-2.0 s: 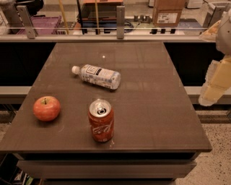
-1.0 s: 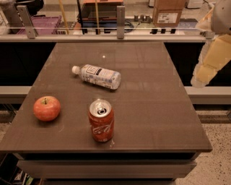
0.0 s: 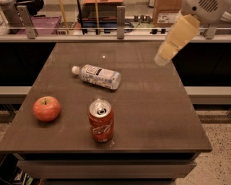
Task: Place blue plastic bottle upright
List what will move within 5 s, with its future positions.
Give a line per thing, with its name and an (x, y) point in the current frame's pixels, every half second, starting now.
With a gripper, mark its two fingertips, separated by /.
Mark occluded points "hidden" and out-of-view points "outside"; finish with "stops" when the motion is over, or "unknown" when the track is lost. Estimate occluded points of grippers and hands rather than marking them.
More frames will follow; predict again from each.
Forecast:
robot gripper with yellow fingers: (160, 63)/(178, 18) (141, 60)/(163, 21) (128, 60)/(152, 25) (119, 62)/(145, 30) (112, 64)/(138, 33) (106, 66)/(131, 35) (103, 68)/(128, 39) (97, 74)/(121, 45) (90, 79)/(115, 52) (89, 84)/(113, 57) (88, 88)/(111, 62)

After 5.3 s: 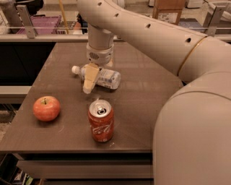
clear plastic bottle with blue and white label: (98, 77) (98, 76) (98, 76) (99, 74) (99, 73) (101, 70) (104, 63) (105, 57) (104, 52) (100, 49) (96, 47)
robot gripper with yellow fingers: (87, 91)/(110, 65) (91, 89)/(107, 68) (94, 87)/(105, 69) (95, 84)/(104, 69) (95, 82)/(104, 68) (95, 79)/(104, 65) (98, 73)/(106, 59) (97, 66)/(106, 53) (95, 61)/(104, 48) (91, 58)/(101, 45) (87, 57)/(97, 43)

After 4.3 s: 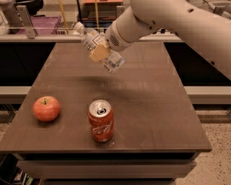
clear plastic bottle with blue and white label: (101, 49) (98, 47) (95, 46) (95, 46) (95, 47) (93, 47) (91, 48) (89, 49) (89, 51) (88, 54) (88, 55)
robot gripper with yellow fingers: (92, 59)/(102, 45) (88, 57)/(99, 44) (86, 56)/(97, 43) (85, 56)/(96, 43) (86, 56)/(96, 43) (83, 57)/(94, 44) (81, 57)/(92, 44) (80, 58)/(91, 45) (79, 60)/(90, 48) (79, 62)/(90, 51) (79, 64)/(90, 52)

